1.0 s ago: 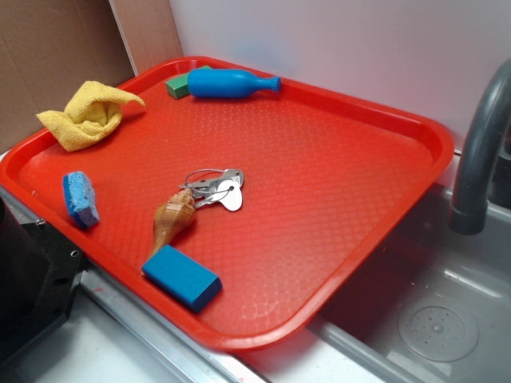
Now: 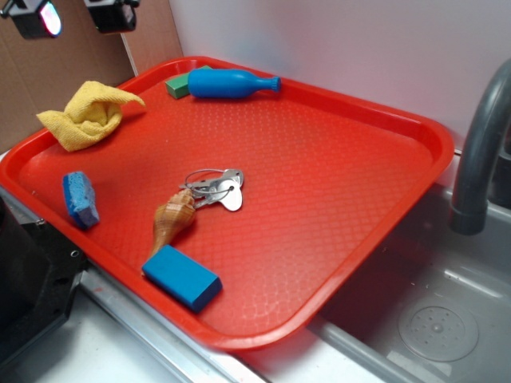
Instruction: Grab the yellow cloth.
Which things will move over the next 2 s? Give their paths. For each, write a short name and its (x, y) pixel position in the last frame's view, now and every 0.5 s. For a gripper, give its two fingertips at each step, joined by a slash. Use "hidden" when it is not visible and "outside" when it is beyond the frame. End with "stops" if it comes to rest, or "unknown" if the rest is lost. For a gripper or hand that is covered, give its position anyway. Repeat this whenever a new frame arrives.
yellow cloth: (89, 117) (89, 117) (89, 118) (91, 97) (114, 49)
robot's right gripper: (58, 36)/(116, 32) (61, 95)/(116, 75) (82, 139)/(123, 123) (82, 129)/(101, 122) (97, 45)/(116, 43)

